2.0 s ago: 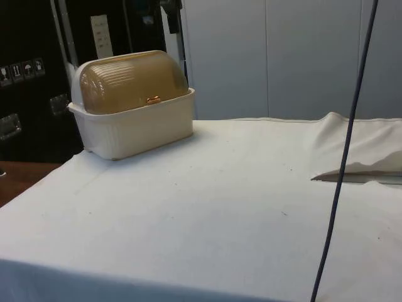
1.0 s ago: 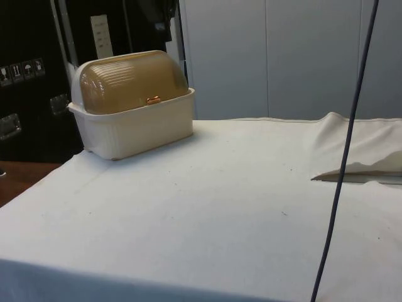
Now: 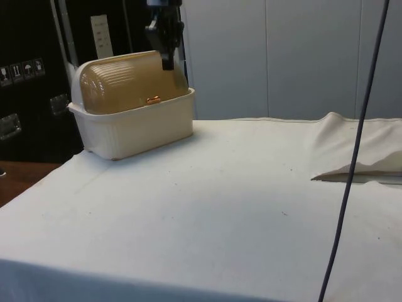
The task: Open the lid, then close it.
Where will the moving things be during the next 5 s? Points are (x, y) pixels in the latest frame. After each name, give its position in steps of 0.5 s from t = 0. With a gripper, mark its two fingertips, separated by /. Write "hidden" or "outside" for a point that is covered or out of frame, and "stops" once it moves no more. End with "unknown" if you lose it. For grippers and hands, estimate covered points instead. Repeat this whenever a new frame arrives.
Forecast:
black robot gripper: (165, 70)/(171, 70) (170, 91)/(175, 91) (170, 107)/(175, 108) (169, 114)/(174, 115) (169, 114)/(174, 114) (169, 114)/(173, 114) (168, 113)/(172, 114) (166, 112)/(169, 113) (162, 111)/(166, 112) (160, 109)/(164, 110) (159, 106)/(163, 107)

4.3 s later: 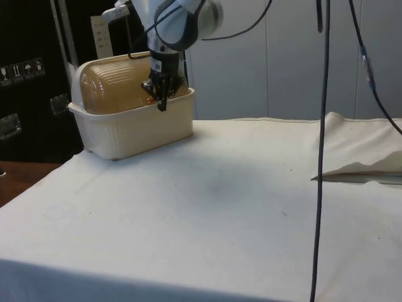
translucent amber lid: (133, 82) (132, 82) (132, 82) (131, 81) (130, 80) (129, 78) (128, 74) stops
black robot gripper: (160, 110)/(164, 111) (159, 107)/(163, 108) (158, 105)/(162, 105) (157, 102)/(161, 102) (156, 98)/(160, 99) (154, 93)/(158, 93) (152, 82)/(155, 82) (148, 75)/(152, 75) (144, 69)/(147, 69) (139, 63)/(142, 63) (136, 59)/(139, 59)

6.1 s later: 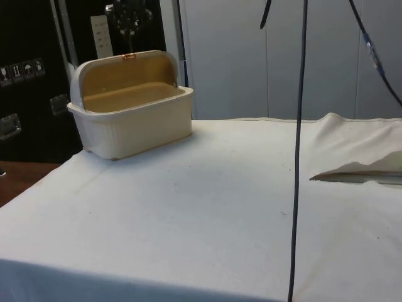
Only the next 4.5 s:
translucent amber lid: (126, 74) (126, 74) (126, 73) (127, 72) (127, 71) (128, 73) (130, 76) (131, 80) stops
black robot gripper: (130, 52)/(133, 52) (127, 56)/(130, 56) (125, 59)/(128, 59) (127, 60)/(130, 60) (131, 63)/(134, 63) (136, 65)/(139, 65) (141, 67)/(144, 67) (146, 69)/(150, 69) (148, 67)/(152, 67) (148, 64)/(152, 63)

